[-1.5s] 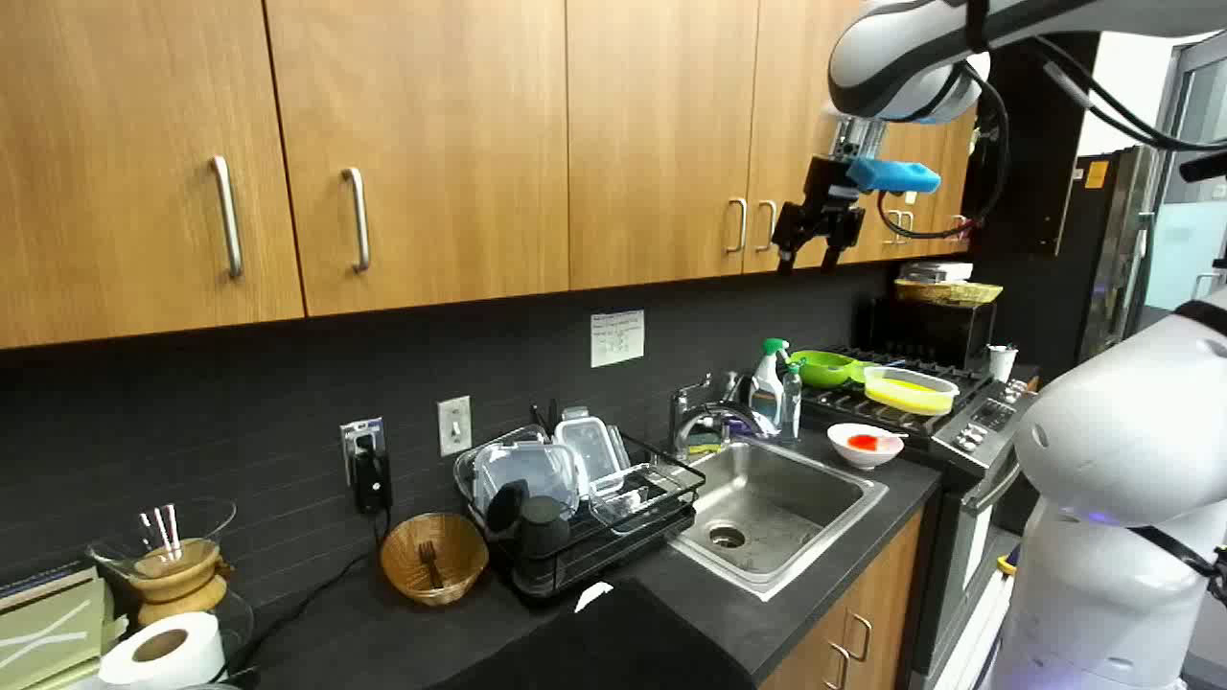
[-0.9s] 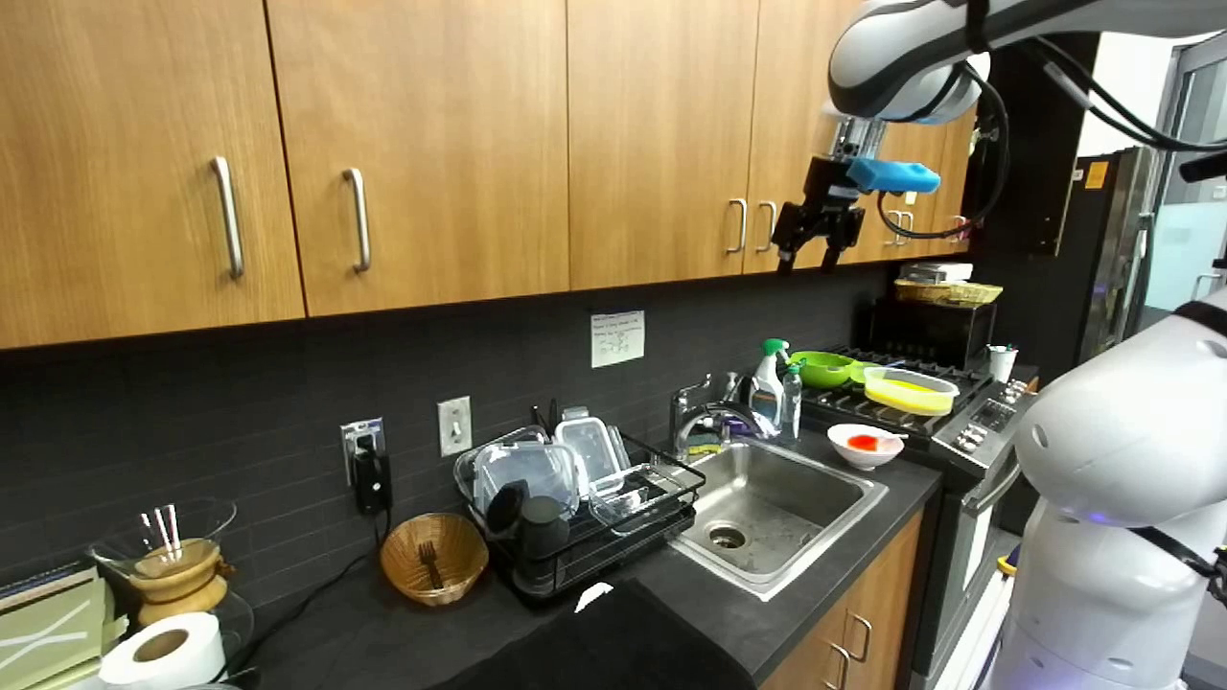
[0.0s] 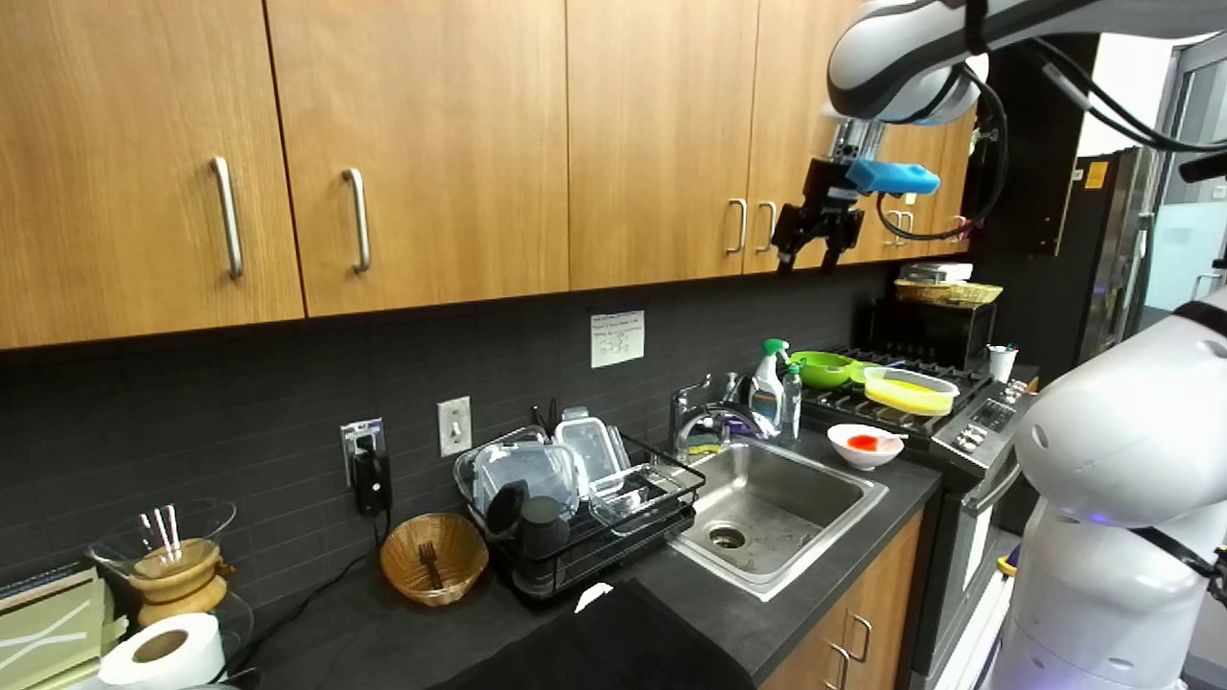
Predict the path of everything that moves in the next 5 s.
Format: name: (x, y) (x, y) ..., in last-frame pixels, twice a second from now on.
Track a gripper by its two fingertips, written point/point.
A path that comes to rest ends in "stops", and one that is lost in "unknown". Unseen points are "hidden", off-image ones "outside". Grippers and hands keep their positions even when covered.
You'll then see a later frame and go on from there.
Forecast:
gripper: (822, 275)/(783, 278) (803, 289)/(768, 295) (789, 306)/(757, 314) (785, 320)/(755, 330) (777, 343)/(746, 355) (779, 371)/(751, 385) (783, 397)/(760, 411) (783, 407)/(764, 422) (784, 413)/(768, 430) (778, 415)/(767, 436) (761, 403)/(756, 428)

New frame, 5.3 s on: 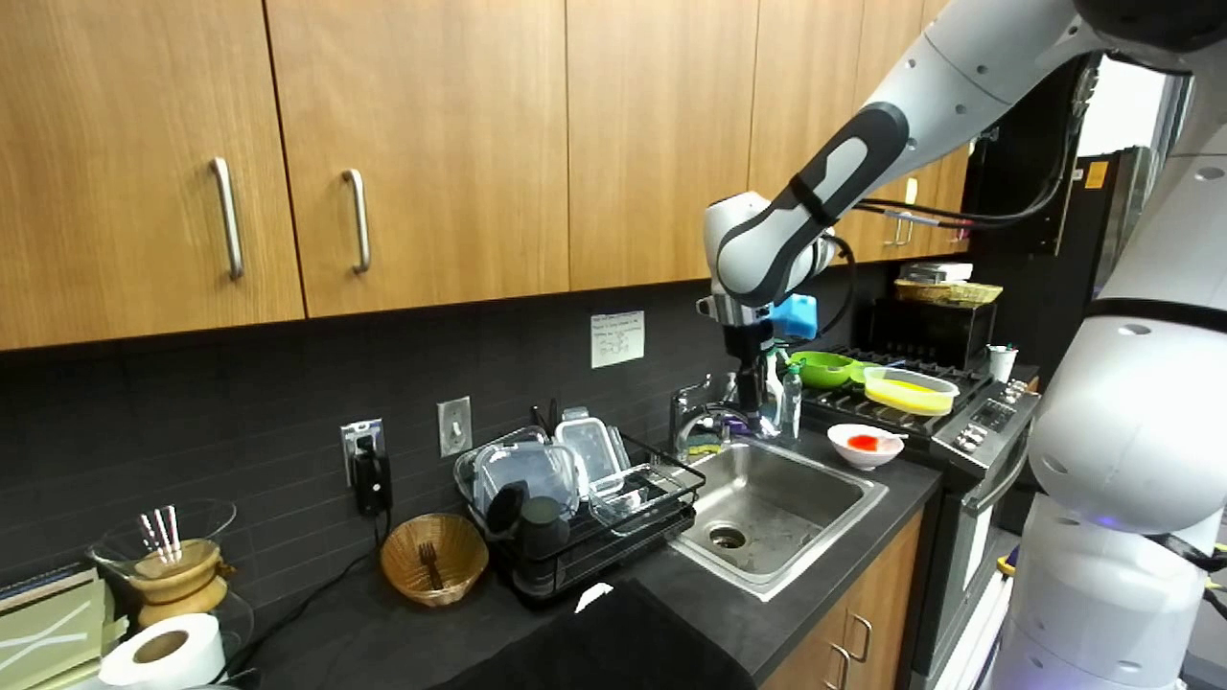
gripper: (761, 403)/(756, 428) (759, 405)/(754, 430) (720, 435)/(719, 460) (719, 441)/(719, 466) (720, 456)/(721, 482) (719, 479)/(722, 508) (705, 497)/(709, 528) (685, 519)/(687, 550) (643, 526)/(638, 556) (636, 533)/(627, 562) (639, 538)/(630, 568)

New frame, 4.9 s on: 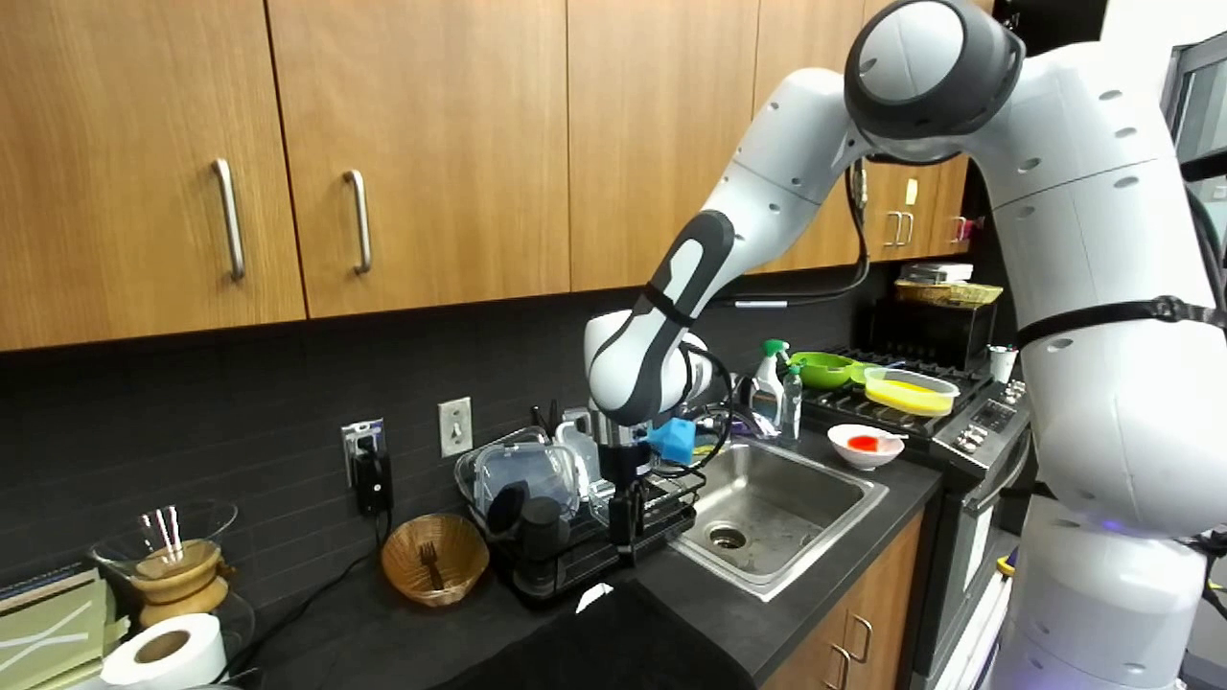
gripper: (636, 535)/(628, 564) (656, 559)/(647, 590) (689, 582)/(676, 616) (708, 584)/(693, 616) (707, 584)/(692, 616) (699, 584)/(683, 615) (693, 592)/(677, 620) (698, 607)/(681, 636) (701, 615)/(684, 643) stops

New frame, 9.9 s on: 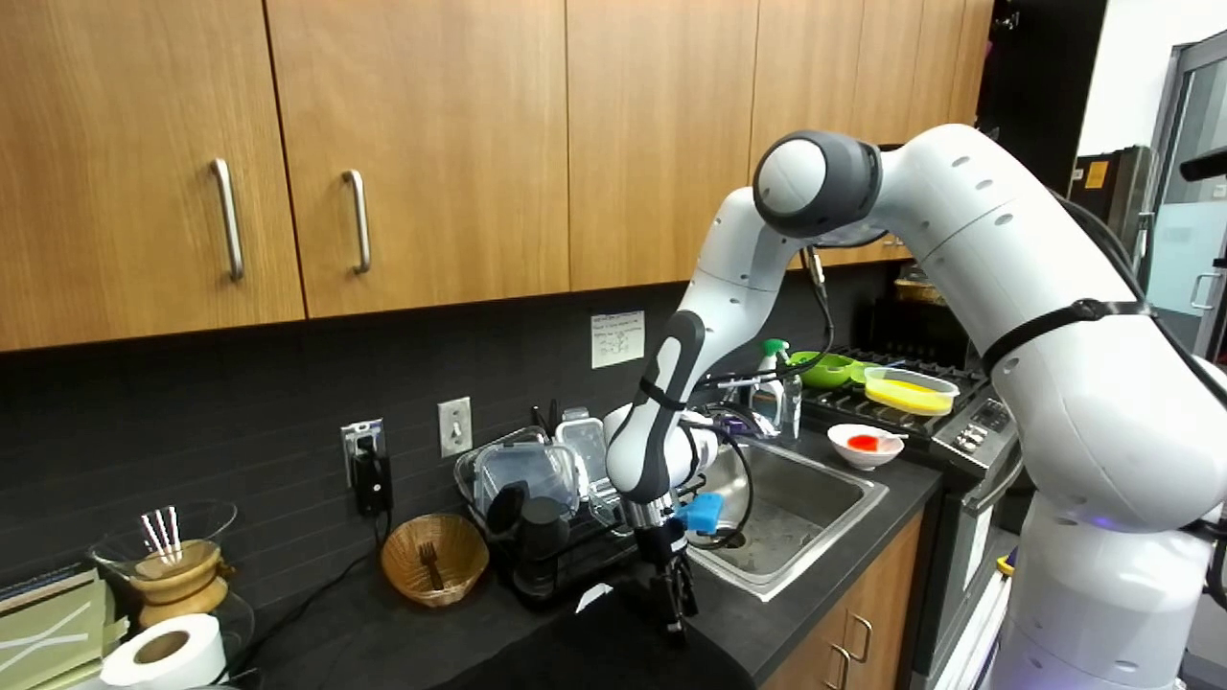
gripper: (691, 614)/(683, 643) (691, 614)/(683, 642) (691, 614)/(685, 637) (691, 615)/(687, 632) (691, 624)/(691, 626) (691, 625)/(691, 626) (691, 625)/(691, 626) (690, 617)/(690, 618) (693, 605)/(690, 622) (697, 599)/(695, 626) (701, 605)/(698, 631)

